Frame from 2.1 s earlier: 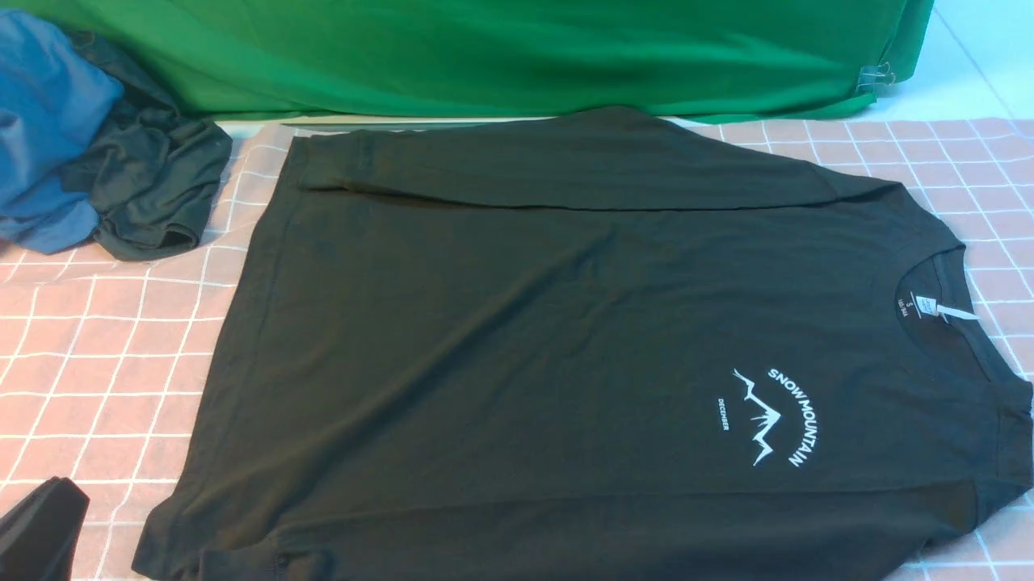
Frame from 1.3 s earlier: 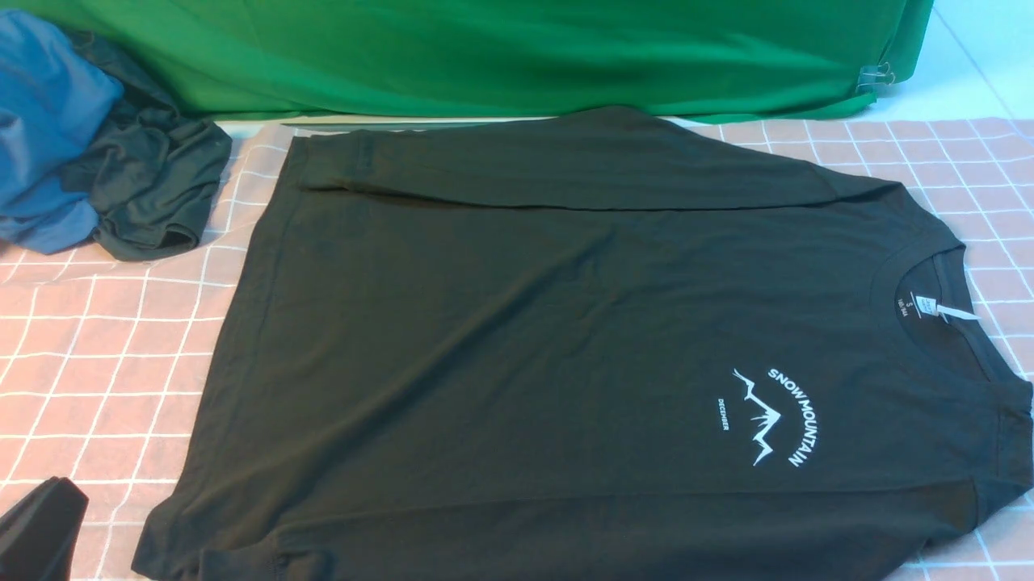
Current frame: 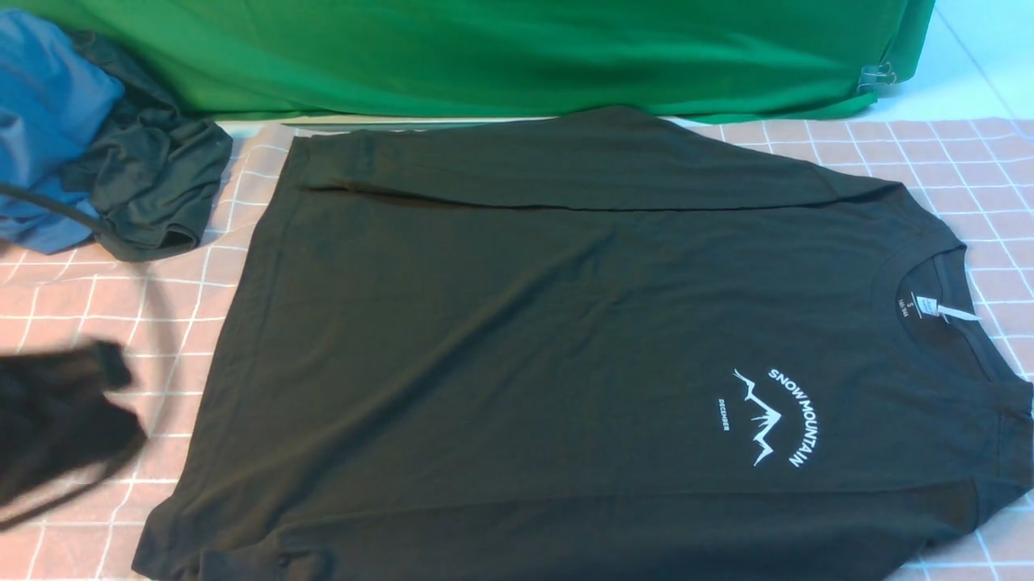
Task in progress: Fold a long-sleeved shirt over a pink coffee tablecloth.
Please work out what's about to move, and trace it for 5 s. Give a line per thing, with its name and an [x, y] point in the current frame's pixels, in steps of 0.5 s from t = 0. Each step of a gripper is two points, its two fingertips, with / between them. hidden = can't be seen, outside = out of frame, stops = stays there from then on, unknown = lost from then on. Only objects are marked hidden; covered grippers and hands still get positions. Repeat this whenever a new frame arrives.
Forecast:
dark long-sleeved shirt: [569, 368] [569, 368] [569, 368] [569, 368] [569, 368] [569, 368] [569, 368] [568, 366] [566, 362] [561, 353] [556, 345]
robot's left gripper: [115, 428]/[117, 427] [189, 579]/[191, 579] [181, 556]/[229, 547] [212, 577]/[240, 573] [204, 558]/[212, 557] outside outside outside [196, 341]/[204, 341] [225, 302]/[232, 302] [235, 306]/[246, 307]
robot's right gripper: outside outside [1032, 329]/outside [1032, 322]/outside [1032, 312]/outside [1032, 311]/outside [1031, 310]/outside [1031, 311]/outside [1032, 296]/outside outside outside

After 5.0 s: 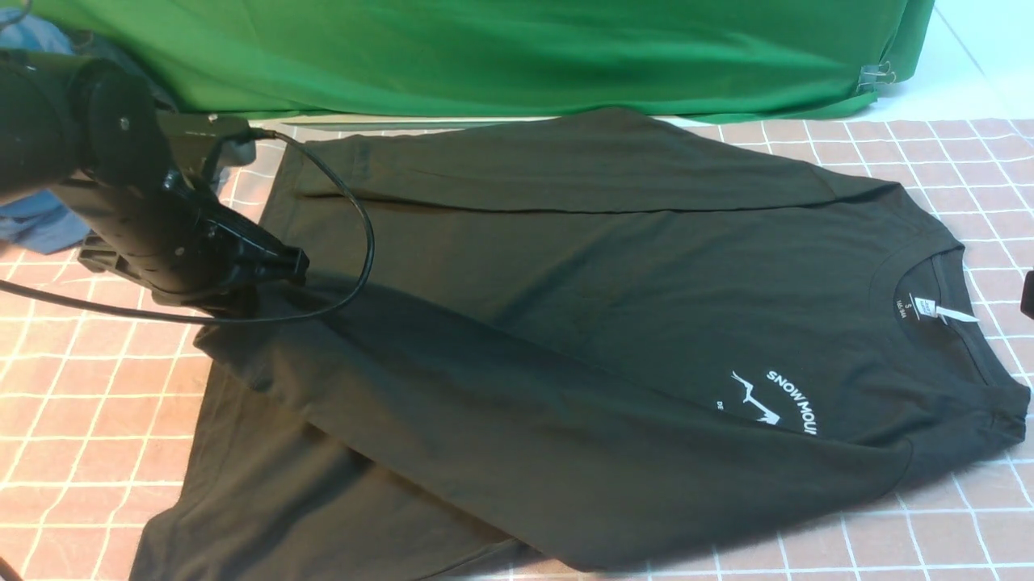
robot's left gripper: [235, 306]/[246, 307] [190, 221]/[245, 213] [282, 159]/[320, 141] [291, 176]/[327, 163] [310, 178]/[319, 175] [293, 110]/[295, 110] [258, 84]/[260, 84] [238, 161]/[240, 160] [264, 140]/[273, 137] [288, 165]/[340, 152] [304, 182]/[339, 174]
robot's right gripper: outside outside outside outside outside outside outside [1032, 297]/outside [1029, 313]/outside stops

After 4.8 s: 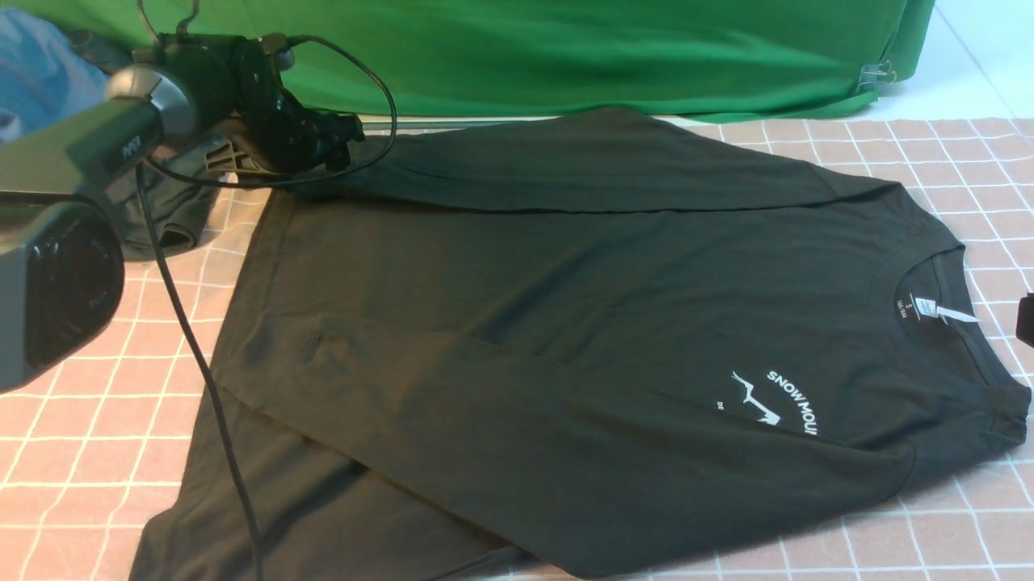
robot's left gripper: [291, 178]/[342, 167] [319, 184]/[325, 182] [298, 139]/[305, 138] [271, 152]/[278, 150] [233, 271]/[242, 269] [233, 365]/[243, 363] [199, 310]/[265, 294] [374, 270]/[376, 269] [381, 313]/[383, 312] [378, 330]/[380, 330] [291, 249]/[293, 249]
robot's right gripper: [1029, 313]/outside [1029, 312]/outside [1029, 310]/outside outside outside outside [1007, 224]/[1022, 222] [842, 174]/[846, 174] [756, 234]/[759, 234] [767, 194]/[772, 193] [875, 142]/[881, 141]

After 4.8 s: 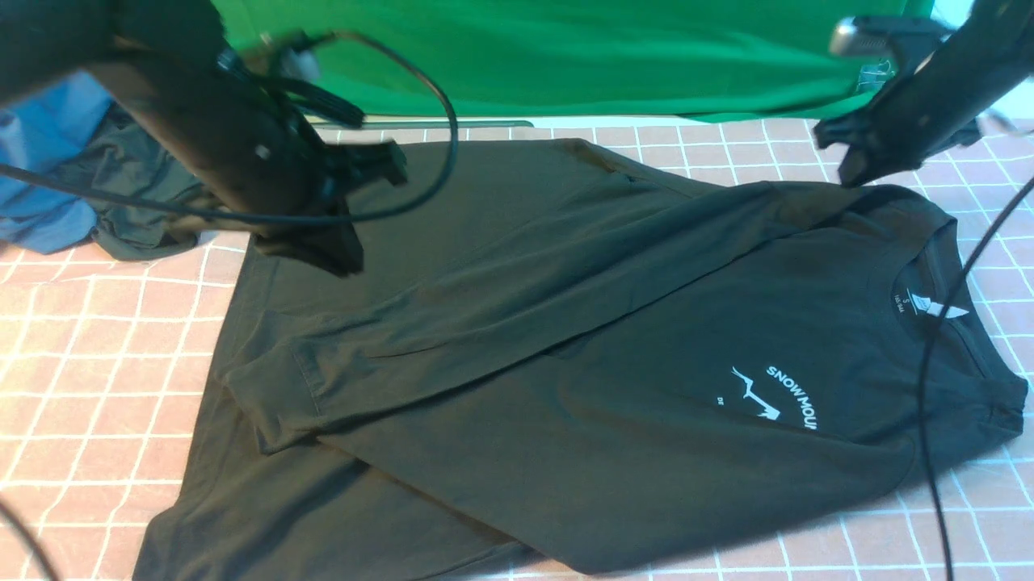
dark long-sleeved shirt: [551, 352] [551, 352] [551, 352] [551, 352] [551, 352] [553, 353] [555, 355] [562, 365] [583, 352] [596, 311] [598, 291]
robot's left gripper: [349, 260]/[350, 260] [209, 474]/[211, 473] [109, 545]/[160, 529] [127, 577]/[209, 549] [165, 560]/[172, 558] [134, 525]/[141, 523] [137, 514]/[145, 512] [134, 524]/[141, 522] [178, 520]/[185, 517] [195, 280]/[201, 276] [247, 232]/[252, 229]
robot's right gripper: [841, 177]/[846, 176] [958, 188]/[965, 187] [994, 327]/[1003, 326] [989, 326]/[998, 325] [991, 357]/[1001, 356] [928, 458]/[994, 461] [843, 475]/[903, 482] [922, 489]/[929, 487] [945, 449]/[956, 446] [896, 303]/[905, 301] [804, 221]/[839, 215]

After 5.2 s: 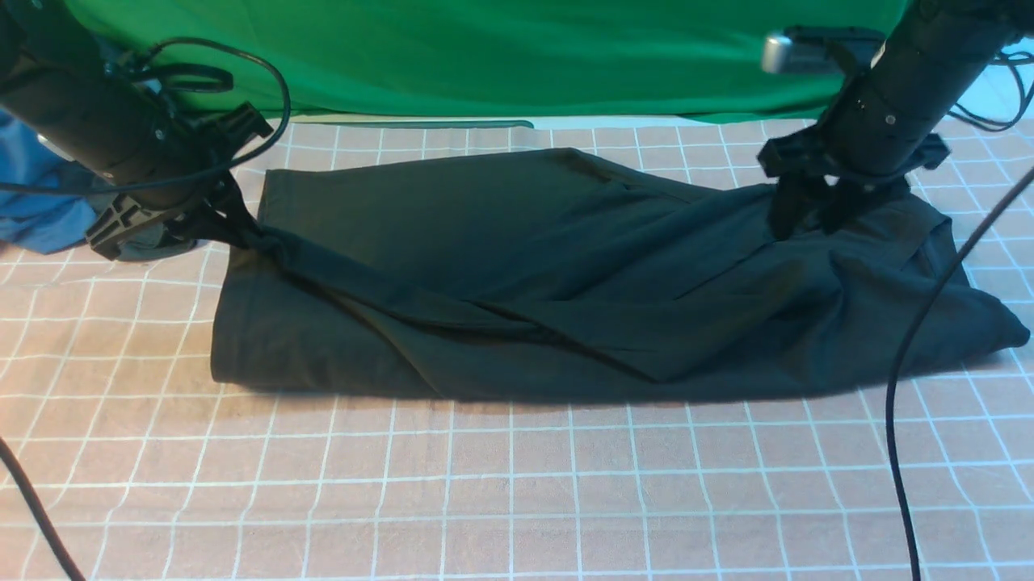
dark long-sleeved shirt: [598, 290] [598, 290] [594, 279] [591, 263] [579, 253] [577, 252] [577, 252] [577, 252] [575, 249] [569, 237] [568, 234]
robot's left gripper: [248, 236]/[253, 232] [249, 253]/[254, 249] [256, 247]/[261, 244] [249, 142]/[253, 138] [257, 137]/[261, 133] [262, 130]/[265, 127] [264, 139]/[268, 135] [263, 140]/[267, 136] [262, 140]/[266, 136] [254, 117]/[257, 114] [257, 142]/[262, 137]
robot's right gripper: [774, 228]/[821, 225] [691, 336]/[759, 342] [700, 322]/[707, 323] [738, 182]/[743, 184] [712, 158]/[730, 165] [686, 156]/[689, 155] [638, 155]/[672, 138] [617, 185]/[649, 170] [634, 163]/[640, 160] [641, 122]/[648, 119] [631, 109]/[643, 105]

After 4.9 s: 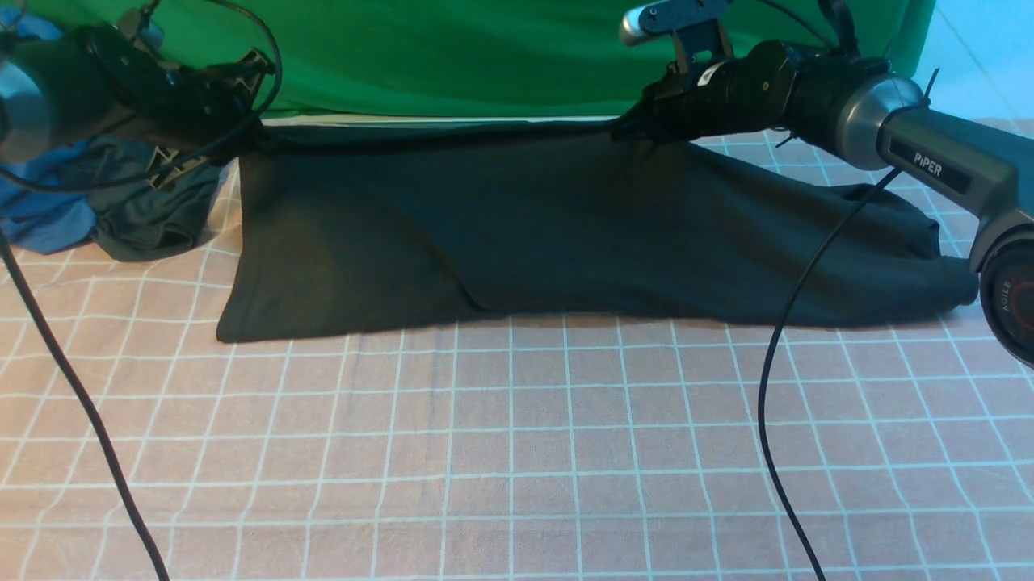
dark long-sleeved shirt: [565, 232] [577, 242] [577, 242] [577, 242] [577, 242] [571, 244] [569, 247] [553, 325] [525, 416] [513, 460] [517, 471]
robot's left gripper: [257, 136]/[261, 133] [228, 130]/[265, 101] [229, 257]/[231, 256] [207, 304]/[239, 297] [210, 337]/[252, 330] [204, 310]/[208, 310] [207, 301]/[211, 300] [165, 286]/[169, 285] [11, 457]/[18, 456] outside outside/[38, 448]
robot's right gripper: [636, 113]/[644, 111] [639, 82]/[668, 73] [813, 76]/[817, 75] [860, 149]/[864, 148] [870, 143]/[875, 141] [949, 231]/[1013, 229] [909, 308]/[952, 310] [999, 289]/[1008, 289] outside outside [1018, 439]/outside

